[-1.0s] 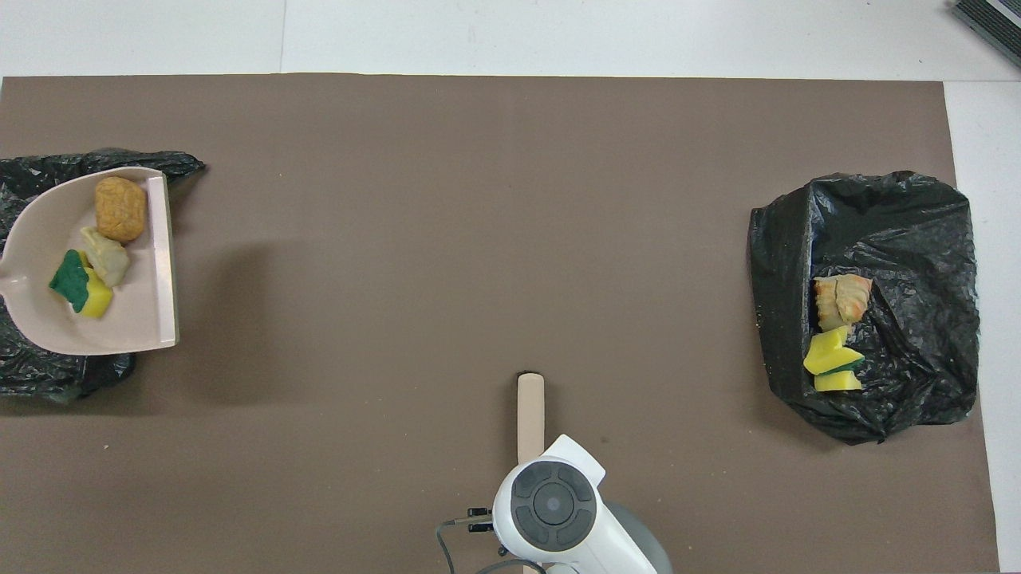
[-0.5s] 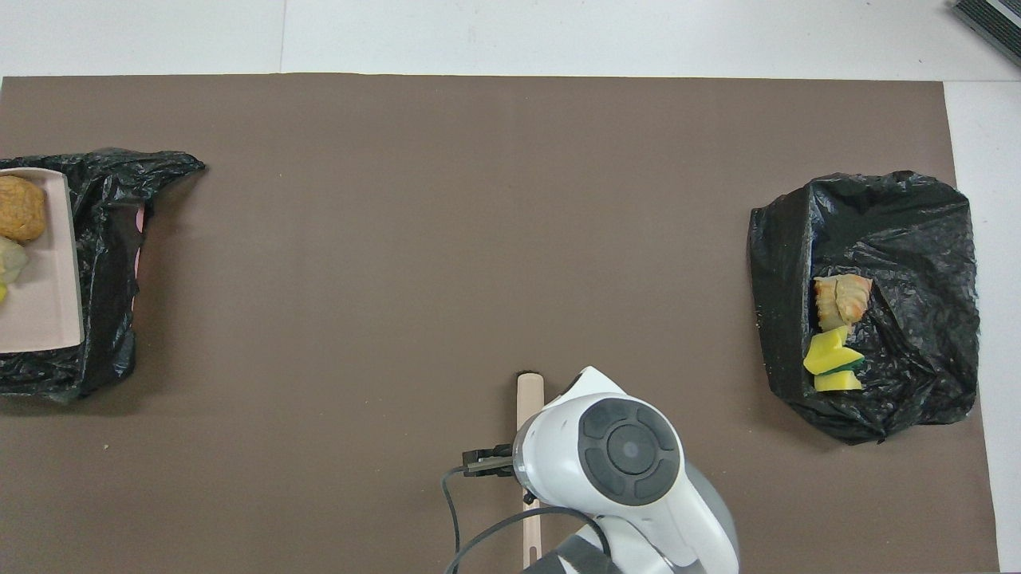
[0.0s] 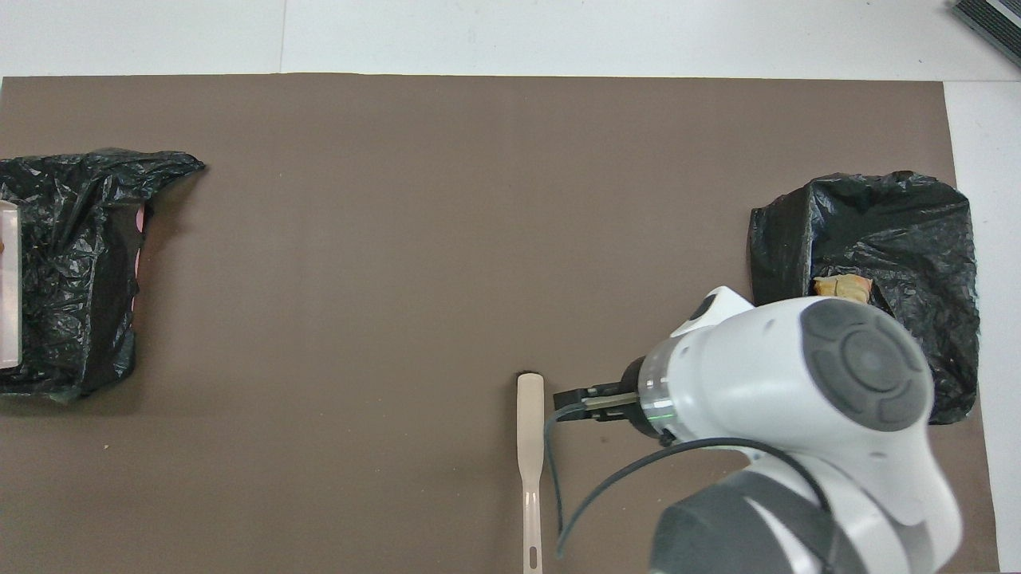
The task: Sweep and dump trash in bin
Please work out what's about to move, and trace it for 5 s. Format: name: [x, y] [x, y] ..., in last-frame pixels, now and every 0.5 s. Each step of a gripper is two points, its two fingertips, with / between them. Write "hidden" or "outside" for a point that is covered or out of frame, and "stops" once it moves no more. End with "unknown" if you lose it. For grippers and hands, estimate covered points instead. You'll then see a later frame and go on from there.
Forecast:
beige dustpan: [2, 284] hidden hidden hidden hidden hidden [100, 235] [222, 230] [340, 233] [459, 225] [521, 226]
robot's left gripper: outside outside outside outside outside outside outside [97, 291]/[80, 269] [264, 317]/[245, 302] [426, 313]/[405, 305] [524, 316]/[504, 313]
robot's right gripper: [644, 399]/[571, 407] [777, 360]/[704, 372] [860, 344]/[786, 345] [914, 328]/[838, 331] [975, 316]/[892, 323] [1016, 260]/[926, 268] outside/[938, 261] outside/[940, 275] outside/[941, 279] outside/[937, 283] outside/[937, 283]

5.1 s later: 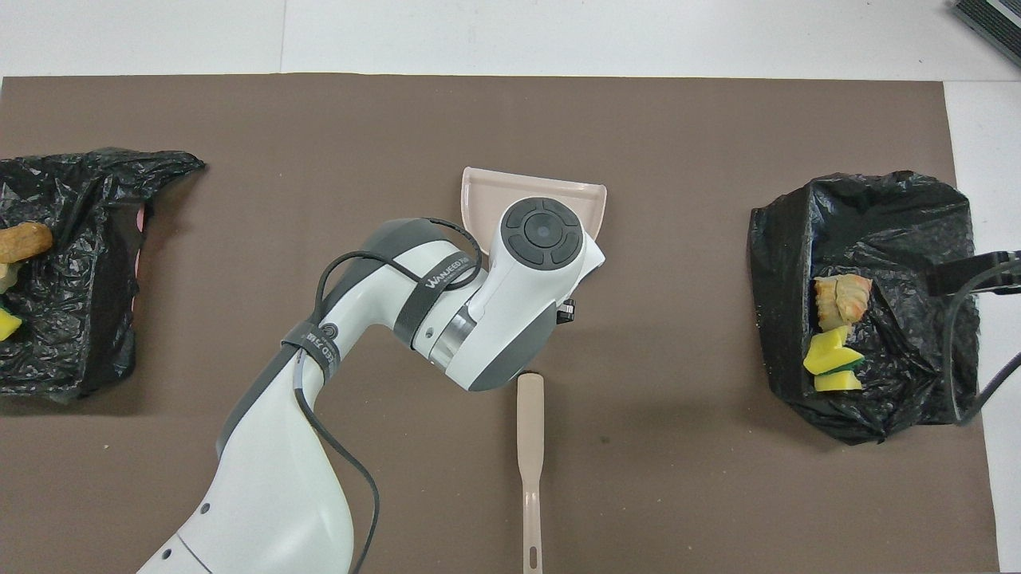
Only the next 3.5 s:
robot's left gripper: [529, 317]/[507, 314] [494, 265]/[429, 265] [374, 204]/[305, 208] [193, 194]/[116, 190] [141, 218]/[60, 217] [100, 255]/[9, 255] [94, 260]/[1, 261] [96, 265]/[4, 265]
robot's right gripper: outside/[937, 283] [1007, 281]/[915, 288] [994, 288]/[901, 295] [1013, 288]/[920, 293] [1007, 289]/[915, 295] stops

